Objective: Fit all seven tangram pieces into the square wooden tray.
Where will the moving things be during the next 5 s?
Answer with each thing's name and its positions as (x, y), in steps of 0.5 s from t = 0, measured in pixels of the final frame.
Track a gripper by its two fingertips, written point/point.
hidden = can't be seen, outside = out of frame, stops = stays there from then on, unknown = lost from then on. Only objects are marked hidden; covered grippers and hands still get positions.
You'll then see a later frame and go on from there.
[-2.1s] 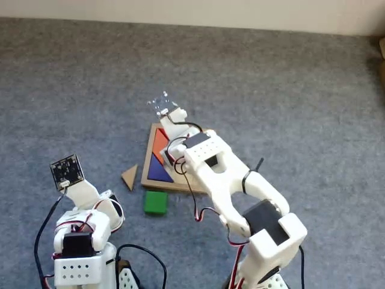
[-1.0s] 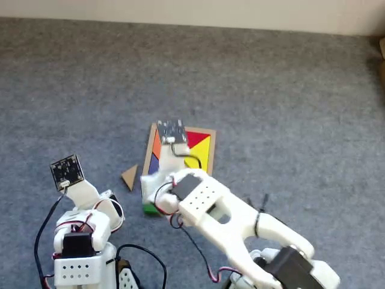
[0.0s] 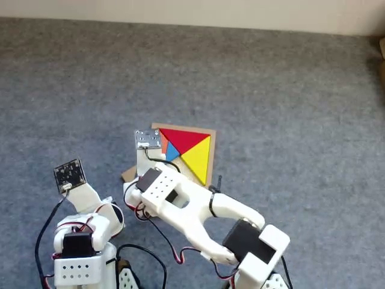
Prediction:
green square piece: hidden hidden (165, 204) hidden hidden hidden hidden (177, 169) stops
right gripper: (140, 204)/(168, 202) (148, 204)/(172, 200) (155, 207)/(176, 200) (163, 184)/(182, 175) (166, 174)/(184, 164) (166, 174)/(184, 164) (168, 175)/(186, 164) (170, 172)/(190, 161) (196, 172)/(214, 165) (229, 191)/(247, 187) (243, 197)/(259, 195)

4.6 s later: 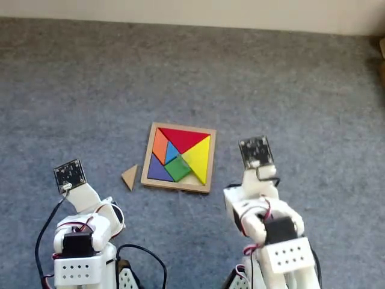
left gripper: (97, 215)/(103, 213) (97, 215)/(103, 213) (98, 215)/(104, 212) (101, 213)/(107, 211) (97, 200)/(104, 197) (89, 176)/(100, 175) (92, 179)/(109, 185) (109, 173)/(132, 183) (118, 173)/(136, 182) (121, 175)/(137, 183) (122, 174)/(136, 181)
right gripper: (235, 195)/(254, 192) (245, 197)/(261, 196) (252, 202)/(264, 203) (254, 207)/(263, 208) stops

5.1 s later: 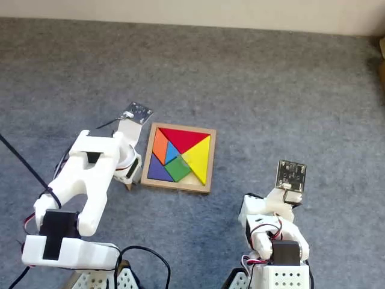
small tan triangle piece: (129, 177) (126, 177) (132, 167) hidden hidden hidden (191, 179) stops
left gripper: (122, 174)/(135, 181) (120, 174)/(132, 180) (127, 163)/(138, 170) (156, 158)/(164, 169) (183, 165)/(185, 178) (190, 173)/(191, 187) (188, 168)/(192, 182) (184, 167)/(189, 180) (172, 159)/(181, 177) (152, 163)/(163, 179) (131, 177)/(140, 186)

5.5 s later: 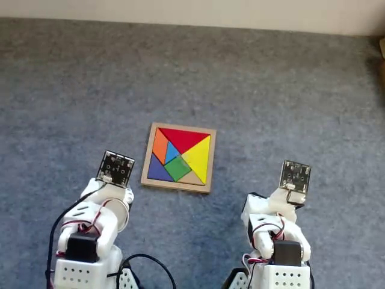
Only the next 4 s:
left gripper: (109, 190)/(117, 193) (109, 196)/(117, 198) (109, 206)/(117, 208) stops
right gripper: (260, 207)/(268, 208) (260, 207)/(268, 208) (260, 208)/(268, 210) (259, 215)/(266, 217) (261, 215)/(268, 217) stops

